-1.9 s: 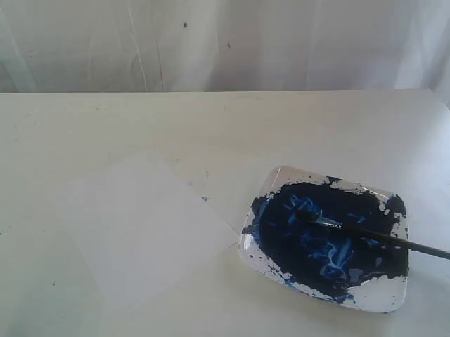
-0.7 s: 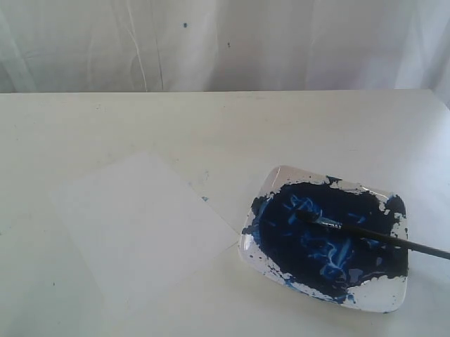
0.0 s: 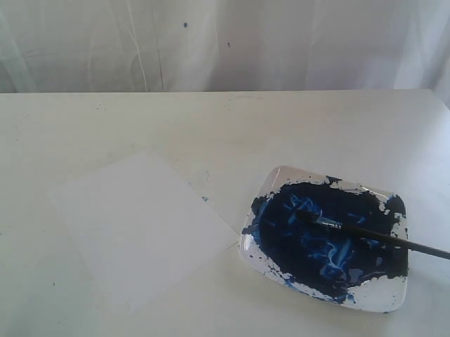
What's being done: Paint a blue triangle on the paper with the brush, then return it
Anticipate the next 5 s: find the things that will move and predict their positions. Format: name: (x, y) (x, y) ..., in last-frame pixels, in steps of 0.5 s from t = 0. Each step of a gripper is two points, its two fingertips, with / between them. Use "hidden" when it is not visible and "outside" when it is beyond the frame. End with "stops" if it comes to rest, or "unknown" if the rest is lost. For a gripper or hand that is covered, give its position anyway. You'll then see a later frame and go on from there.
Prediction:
black paintbrush: (380, 237) (380, 237) (380, 237) (380, 237) (380, 237) (380, 237) (380, 237) (380, 237) (380, 237) (380, 237) (379, 249)
robot's right gripper: outside outside (437, 207)/(437, 207) (438, 187)/(438, 187) (443, 209)/outside (431, 231)/(439, 268) (432, 234)/(438, 270) (444, 237)/(449, 273) (435, 239)/(442, 274) (432, 242)/(436, 269) (434, 250)/(435, 262)

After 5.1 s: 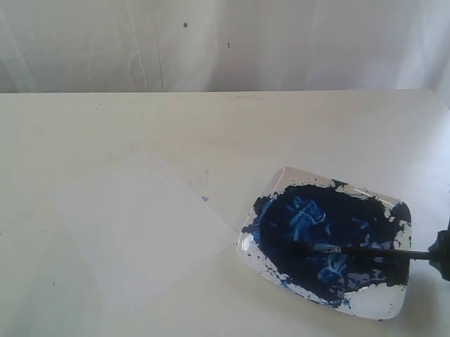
black paintbrush: (378, 252) (383, 208) (385, 77) (372, 101) (358, 125) (352, 125) (360, 126) (366, 130) (372, 121) (368, 116) (365, 106)
robot's right gripper: (434, 251)/(435, 262) (441, 210)/(441, 220) (417, 8)/(427, 7) (351, 91)/(359, 85) (336, 128)/(343, 124) (345, 94)/(352, 92) (353, 112)/(361, 110) (354, 106)/(361, 103) (365, 96)/(374, 92) (360, 103)/(368, 100) (358, 95)/(366, 93)

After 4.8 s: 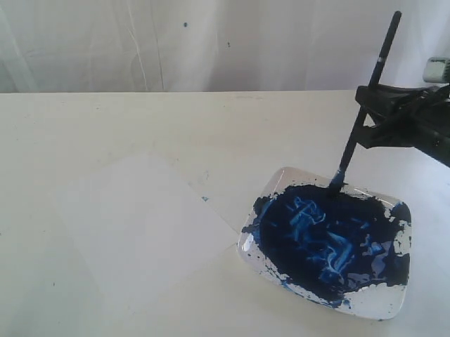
black paintbrush: (365, 107) (366, 105) (368, 91) (374, 87) (382, 95) (383, 95) (377, 93) (373, 93) (376, 95) (376, 95) (358, 95)
robot's left gripper: outside outside outside outside outside outside outside outside (82, 128)/(84, 129) (98, 148)/(100, 149) (103, 157)/(105, 158)
robot's right gripper: (358, 95)/(366, 93) (359, 95)/(367, 92) (375, 40)/(383, 39) (379, 56)/(387, 56) (382, 73)/(391, 73) (382, 72)/(390, 73) (381, 70)/(389, 71) (375, 65)/(382, 65) (375, 72)/(383, 72) stops

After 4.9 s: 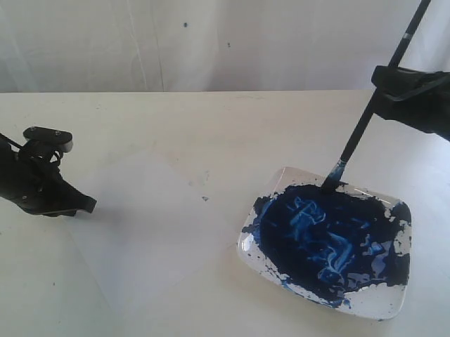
black paintbrush: (376, 95) (286, 97) (196, 99) (139, 105) (131, 118) (124, 130) (125, 136) (150, 124) (170, 107) (166, 97) (123, 109)
robot's right gripper: (375, 73)/(383, 73) (348, 41)/(355, 39) (204, 39)/(210, 34) (117, 94)/(123, 89) (122, 101)/(128, 97) (107, 111)/(113, 107) (110, 121)/(116, 117) (136, 110)/(142, 106) (171, 95)/(177, 92) (167, 71)/(173, 67) (102, 87)/(111, 84)

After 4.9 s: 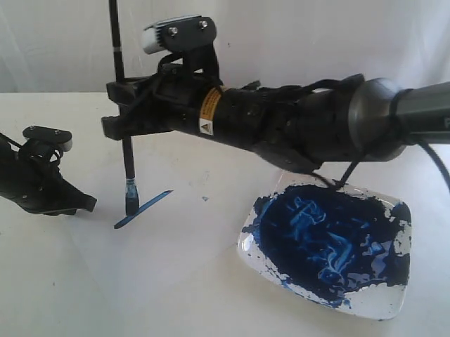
black paintbrush: (123, 107) (122, 116) (121, 126) (121, 133) (123, 134) (124, 135) (136, 131) (157, 125) (173, 123) (177, 114) (174, 102)
robot's right gripper: (114, 86)/(122, 82) (108, 96)/(117, 94) (110, 107)/(119, 106) (111, 111)/(120, 109) (110, 111)/(118, 110) (113, 118)/(122, 116) (126, 116)/(135, 114) (149, 108)/(157, 106) (164, 107)/(172, 105) (172, 100)/(181, 98) (174, 83)/(183, 81)

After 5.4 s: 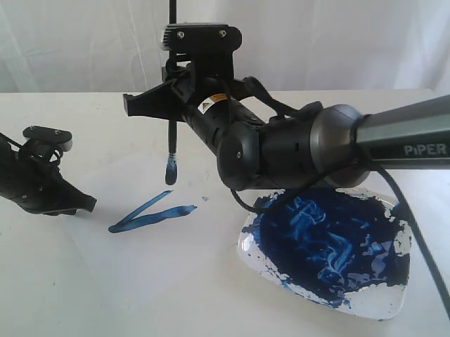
black paintbrush: (172, 91) (170, 98) (169, 101) (166, 97) (163, 92) (160, 92) (161, 93) (164, 105) (172, 107) (181, 110) (191, 113)
robot's right gripper: (165, 72)/(174, 71) (162, 80)/(171, 80) (162, 84)/(171, 83) (163, 76)/(172, 75) (163, 76)/(172, 75) (153, 73)/(162, 72) (152, 77)/(161, 75) (154, 89)/(163, 87) (160, 91)/(168, 89) (172, 95)/(180, 94) (184, 96)/(192, 95)

